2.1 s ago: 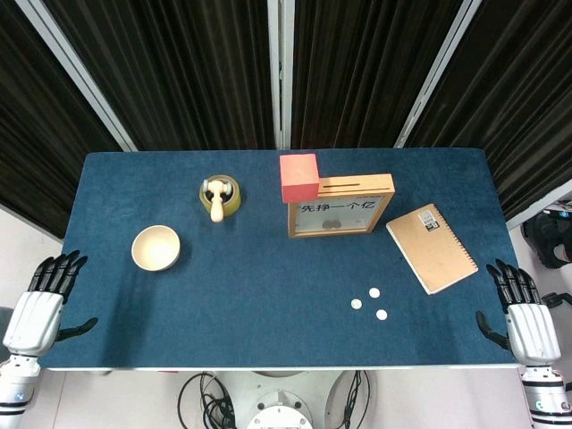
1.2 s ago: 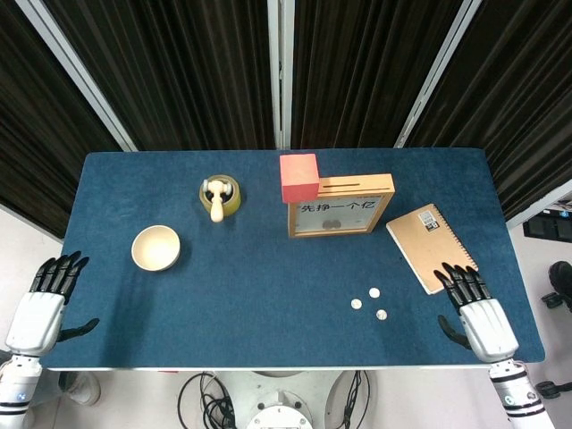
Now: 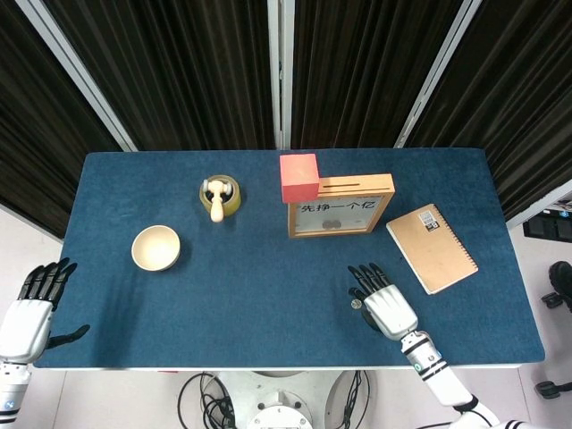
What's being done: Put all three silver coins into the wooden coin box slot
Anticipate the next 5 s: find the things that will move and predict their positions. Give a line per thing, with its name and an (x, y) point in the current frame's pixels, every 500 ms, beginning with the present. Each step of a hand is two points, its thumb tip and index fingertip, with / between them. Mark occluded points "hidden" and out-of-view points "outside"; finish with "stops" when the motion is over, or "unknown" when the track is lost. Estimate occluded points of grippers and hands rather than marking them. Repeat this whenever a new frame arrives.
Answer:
silver coin: (356, 304) (356, 304) (356, 304) (356, 304) (356, 305) (355, 306) (355, 305) (361, 289) (382, 238) (373, 193) (361, 182)
right robot hand: (363, 311)/(349, 291) (363, 311)/(351, 295) (363, 312)/(352, 297) (363, 311)/(353, 298) (361, 308)/(353, 298) (358, 308)/(351, 296) (356, 307)/(350, 296) (362, 291)/(358, 283) (386, 241)/(382, 233) (375, 196)/(373, 187) (362, 183)/(361, 175)

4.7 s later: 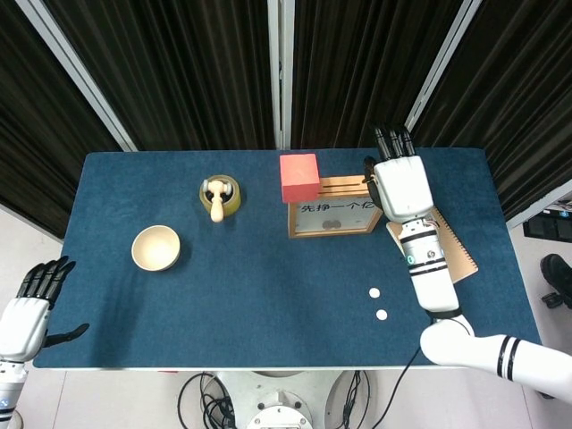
silver coin: (366, 181) (357, 182) (352, 184) (354, 186) (339, 212) (332, 224) stops
right robot hand: (368, 182)/(366, 174) (358, 183)/(357, 176) (353, 185)/(352, 178) (355, 187)/(353, 179) (354, 186)/(350, 157) (367, 195)/(359, 149) (406, 252)/(395, 208) (410, 301)/(395, 267) (395, 298)/(385, 281) (388, 302)/(375, 280) (384, 305)/(372, 284)

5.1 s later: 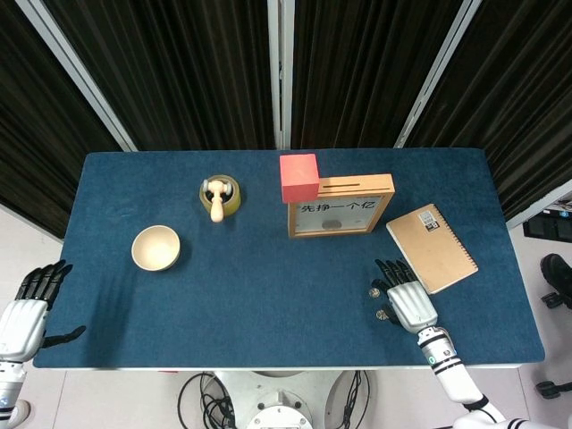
silver coin: (374, 292) (374, 292) (375, 293) (376, 297) (376, 297) (376, 294) (392, 249) (382, 197) (357, 183) (351, 183) (350, 185)
right robot hand: (383, 306)/(372, 285) (383, 305)/(372, 289) (382, 303)/(373, 290) (379, 301)/(373, 290) (378, 299)/(373, 290) (377, 296)/(373, 288) (394, 253)/(391, 245) (385, 201)/(382, 194) (359, 185)/(357, 178) (353, 185)/(351, 178) (352, 186)/(350, 179)

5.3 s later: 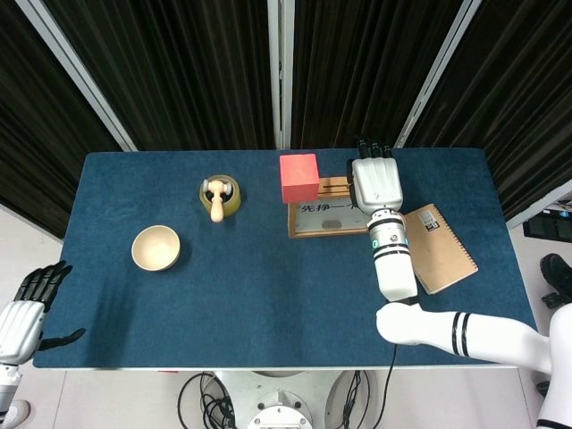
silver coin: (349, 185) (348, 186) (344, 211) (341, 223) stops
right robot hand: (351, 187)/(349, 180) (350, 188)/(348, 180) (349, 185)/(347, 157) (368, 204)/(357, 162) (401, 265)/(386, 234) (409, 311)/(398, 295) (401, 321)/(390, 304) (394, 326)/(381, 307) (392, 325)/(381, 309) (390, 322)/(379, 309) (388, 319)/(379, 309)

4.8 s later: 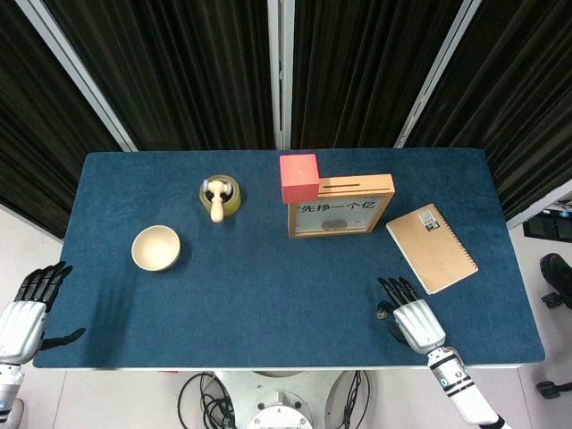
silver coin: (382, 315) (382, 315) (382, 315) (382, 315) (382, 313) (382, 312) (381, 310) (391, 279) (393, 218) (371, 182) (361, 182)
right robot hand: (389, 321)/(379, 309) (386, 317)/(378, 308) (382, 315)/(376, 306) (381, 317)/(372, 303) (382, 317)/(374, 302) (382, 314)/(377, 304) (382, 311)/(378, 304) (394, 281)/(390, 274) (396, 220)/(392, 213) (373, 185)/(370, 177) (363, 185)/(360, 176)

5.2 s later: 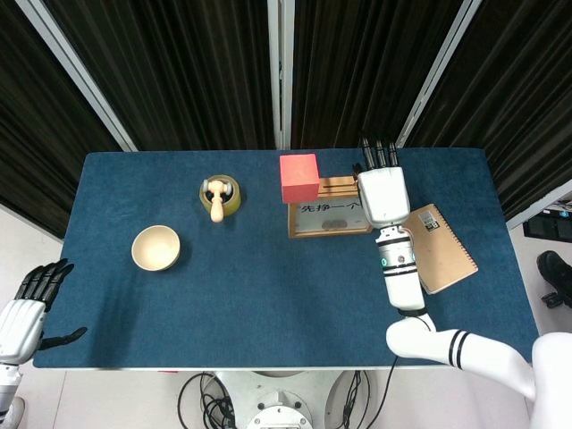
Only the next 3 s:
silver coin: (357, 182) (354, 183) (350, 184) (351, 191) (351, 222) stops
right robot hand: (359, 186)/(356, 176) (356, 186)/(352, 176) (352, 187)/(348, 177) (354, 187)/(349, 171) (364, 191)/(356, 149) (410, 213)/(408, 168) (465, 287)/(466, 240)

